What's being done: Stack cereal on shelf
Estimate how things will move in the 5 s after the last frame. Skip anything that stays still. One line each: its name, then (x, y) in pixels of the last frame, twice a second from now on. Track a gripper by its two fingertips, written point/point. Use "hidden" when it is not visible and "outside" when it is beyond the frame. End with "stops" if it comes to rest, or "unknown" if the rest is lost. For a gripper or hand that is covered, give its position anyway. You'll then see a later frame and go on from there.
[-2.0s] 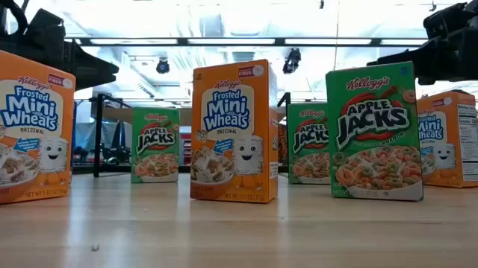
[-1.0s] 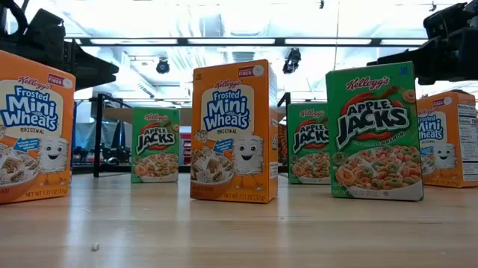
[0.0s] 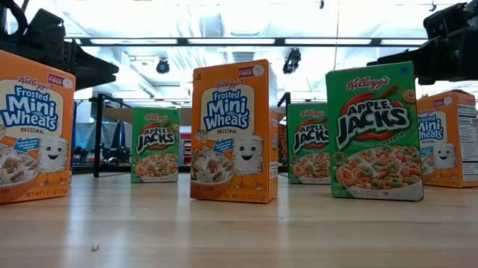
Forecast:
robot's left gripper: (115, 78)/(118, 71) (115, 76)/(118, 73) (115, 79)/(118, 64) (114, 66)/(115, 45) (103, 6)/outside outside outside outside outside outside outside
robot's right gripper: (375, 79)/(365, 81) (375, 45)/(365, 62) (379, 25)/(367, 46) (381, 8)/(367, 30) (356, 20)/(345, 36) (328, 0)/(320, 16) (289, 6)/(287, 21) (251, 22)/(253, 33) (236, 62)/(237, 70) (242, 73)/(243, 80) (243, 57)/(245, 69)

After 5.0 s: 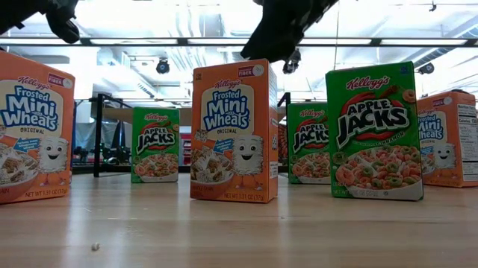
blue Frosted Flakes cereal box: hidden hidden hidden hidden hidden hidden hidden hidden hidden (227, 61) (240, 68)
robot's right gripper: (243, 57)/(245, 69) (242, 55)/(246, 67) (227, 54)/(231, 66) (233, 74)/(236, 83) (244, 107)/(245, 108) (246, 114)/(246, 115) (247, 118)/(247, 119) (246, 119)/(246, 119) (236, 81)/(237, 84) (234, 29)/(235, 33) (247, 52)/(248, 53)

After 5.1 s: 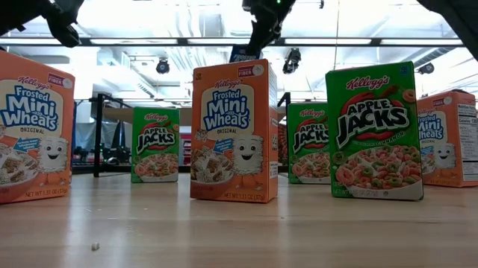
blue Frosted Flakes cereal box: (243, 69) (229, 74) hidden hidden hidden hidden hidden hidden hidden hidden hidden
robot's right gripper: (246, 54)/(248, 55) (232, 72)/(234, 72) (231, 73)/(232, 73) (226, 70)/(228, 71) (225, 59)/(229, 61) (245, 45)/(247, 48) (247, 83)/(247, 84) (233, 80)/(233, 80) (225, 83)/(225, 83) (223, 83)/(223, 83) (230, 94)/(230, 94)

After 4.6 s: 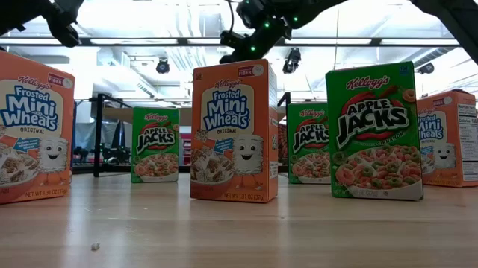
robot's left gripper: outside outside outside outside outside outside outside (170, 5)/outside (145, 41)/(154, 24) (127, 62)/(132, 54) (151, 77)/(151, 78)
robot's right gripper: (223, 83)/(223, 83) (225, 95)/(225, 95) (217, 92)/(218, 92) (218, 88)/(218, 88) (222, 72)/(222, 72) (260, 49)/(260, 49) (298, 31)/(298, 32) (330, 16)/(330, 16) (346, 4)/(346, 4) stops

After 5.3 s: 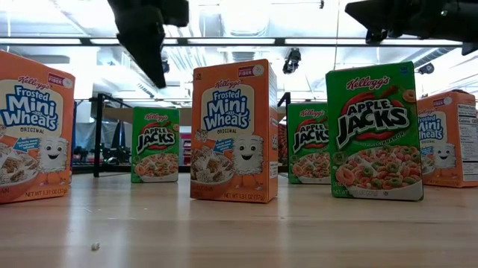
green Apple Jacks cereal box: (155, 144) (155, 144) (155, 144) (155, 144) (155, 144) (162, 130) (182, 71) (174, 57) (164, 76) (161, 89) (162, 92)
robot's left gripper: (161, 89)/(161, 89) (156, 106)/(155, 108) (159, 112)/(158, 114) (157, 119)/(156, 122) (155, 123)/(154, 125) (163, 110)/(161, 109) (181, 56)/(178, 52) (174, 45)/(169, 42) (164, 64)/(159, 65) (161, 79)/(158, 78) (163, 85)/(160, 84)
robot's right gripper: (345, 8)/(345, 8) (345, 8)/(345, 8) (345, 8)/(345, 8) (345, 8)/(345, 8) (345, 8)/(345, 8) (345, 9)/(345, 9) (345, 10)/(345, 10) (345, 10)/(345, 10) (344, 14)/(344, 14) (344, 17)/(344, 17) (344, 18)/(343, 18)

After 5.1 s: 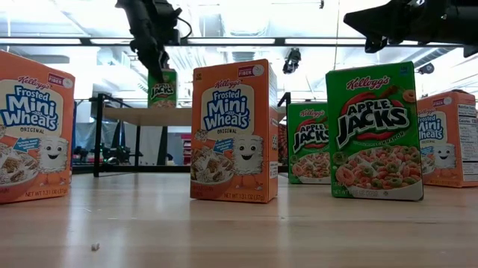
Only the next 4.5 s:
robot's left gripper: (164, 85)/(162, 84) (165, 86)/(162, 85) (161, 83)/(157, 83) (160, 70)/(157, 70) (164, 42)/(162, 38) (176, 21)/(170, 11) (148, 72)/(146, 76) (149, 85)/(149, 85) (149, 99)/(149, 99) (150, 102)/(150, 102)

